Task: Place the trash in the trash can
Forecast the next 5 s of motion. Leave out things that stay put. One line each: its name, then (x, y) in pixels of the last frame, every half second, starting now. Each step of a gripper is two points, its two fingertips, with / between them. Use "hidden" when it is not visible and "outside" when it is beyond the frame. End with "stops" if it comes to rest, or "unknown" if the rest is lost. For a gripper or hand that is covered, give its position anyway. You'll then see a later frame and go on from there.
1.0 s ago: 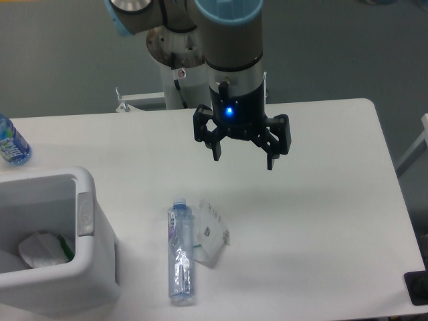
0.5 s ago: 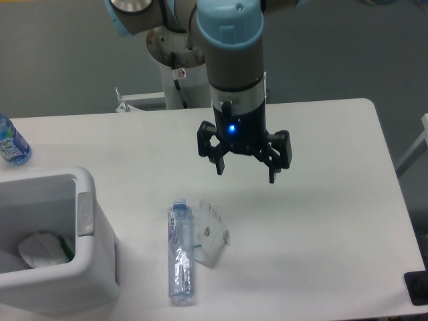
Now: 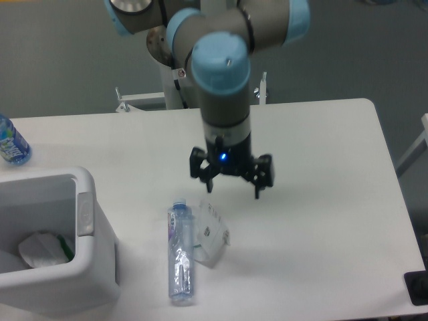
crumpled white wrapper: (211, 233) (211, 233) (211, 234) (220, 245) (224, 252) (156, 250) (110, 247) (77, 244) (56, 242) stops
gripper: (260, 191)/(216, 186) (223, 224)/(186, 216) (216, 236)/(193, 232) (210, 235)/(210, 235) (228, 227)/(228, 227) (178, 217)/(178, 217) (58, 197)/(58, 197) (48, 204)/outside (98, 221)/(32, 203) (207, 253)/(151, 257) (230, 278)/(186, 277)

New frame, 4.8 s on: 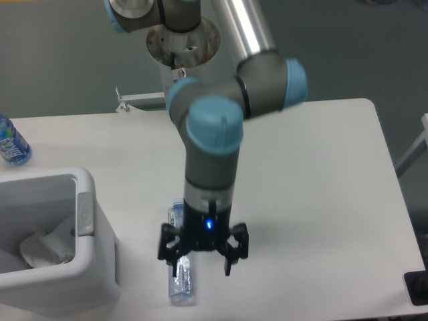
clear plastic bottle: (181, 252) (181, 252) (181, 252) (181, 252) (181, 252) (184, 252) (193, 251) (229, 264) (161, 235) (73, 208) (44, 214)
gripper: (229, 272)/(180, 273) (226, 283)/(185, 281) (207, 286)/(168, 283) (205, 287)/(167, 284) (200, 289)/(170, 288) (199, 288)/(174, 286) (203, 290)/(179, 289) (267, 304)/(233, 308) (222, 271)/(176, 272) (32, 251)/outside outside

